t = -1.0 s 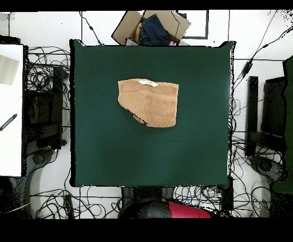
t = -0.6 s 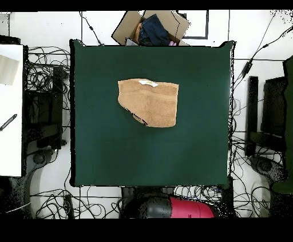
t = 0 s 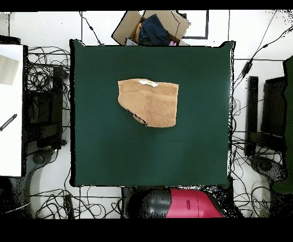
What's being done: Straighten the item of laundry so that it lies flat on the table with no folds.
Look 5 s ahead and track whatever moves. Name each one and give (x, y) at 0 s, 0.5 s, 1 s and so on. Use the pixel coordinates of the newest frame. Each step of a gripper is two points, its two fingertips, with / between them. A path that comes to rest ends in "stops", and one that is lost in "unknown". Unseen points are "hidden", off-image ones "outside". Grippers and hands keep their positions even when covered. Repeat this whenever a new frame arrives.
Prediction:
gripper: outside/(158, 241) outside/(160, 239) (151, 240)/(160, 235) outside/(161, 239) outside (151, 238)/(160, 233) (153, 232)/(161, 227) (153, 230)/(162, 226) stops

